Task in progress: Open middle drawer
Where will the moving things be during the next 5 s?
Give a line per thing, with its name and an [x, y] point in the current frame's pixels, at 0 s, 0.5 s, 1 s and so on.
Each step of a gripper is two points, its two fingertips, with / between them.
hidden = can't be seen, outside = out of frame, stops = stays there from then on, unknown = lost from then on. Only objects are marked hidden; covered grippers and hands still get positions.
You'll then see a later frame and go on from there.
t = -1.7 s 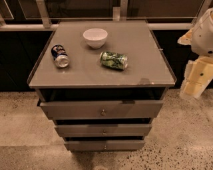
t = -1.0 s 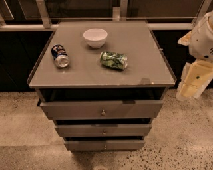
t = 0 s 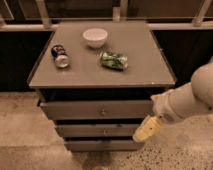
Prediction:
robot gripper: [135, 139]/[151, 97] [133, 141]/[152, 100] [130, 157]/[153, 122] [127, 167]/[155, 134] [125, 169]/[156, 141] [123, 160]/[148, 140] [126, 153]/[139, 143] [130, 149]/[133, 147] [130, 147]/[132, 145] [130, 144]/[131, 142] [130, 136]/[131, 134]

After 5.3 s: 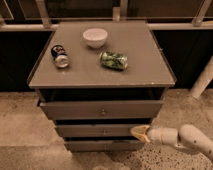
robot gripper: [131, 131]/[132, 129] [130, 130]/[131, 128] [130, 132]/[131, 130] [133, 129]/[134, 127] [136, 124]/[137, 122] [135, 122]/[136, 120] [134, 122]/[135, 120] [134, 123]/[134, 121] [133, 123]/[134, 121] [133, 125]/[134, 123] [132, 123]/[133, 122]

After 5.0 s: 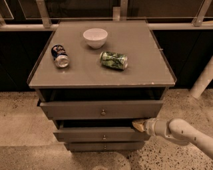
gray drawer with metal knob: [103, 122] [103, 122] [103, 122] [103, 123] [103, 125] [103, 125] [103, 127] [103, 132] [103, 136] [103, 141] [103, 142]
robot gripper: [132, 123]/[133, 122] [132, 123]/[132, 122] [131, 124]/[132, 122] [131, 125]/[132, 124] [132, 127]/[132, 126] [132, 128]/[133, 127] [132, 130]/[133, 129] [133, 135]/[134, 133] [133, 139]/[134, 137] [133, 144]/[134, 142] [135, 145]/[136, 143]

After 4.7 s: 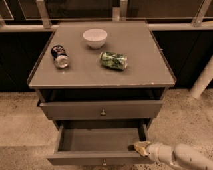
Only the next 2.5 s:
robot gripper: [134, 145]/[135, 143] [135, 145]/[136, 143] [137, 142]/[139, 140] [139, 139]/[140, 137] [139, 139]/[140, 137] [132, 149]/[153, 133]

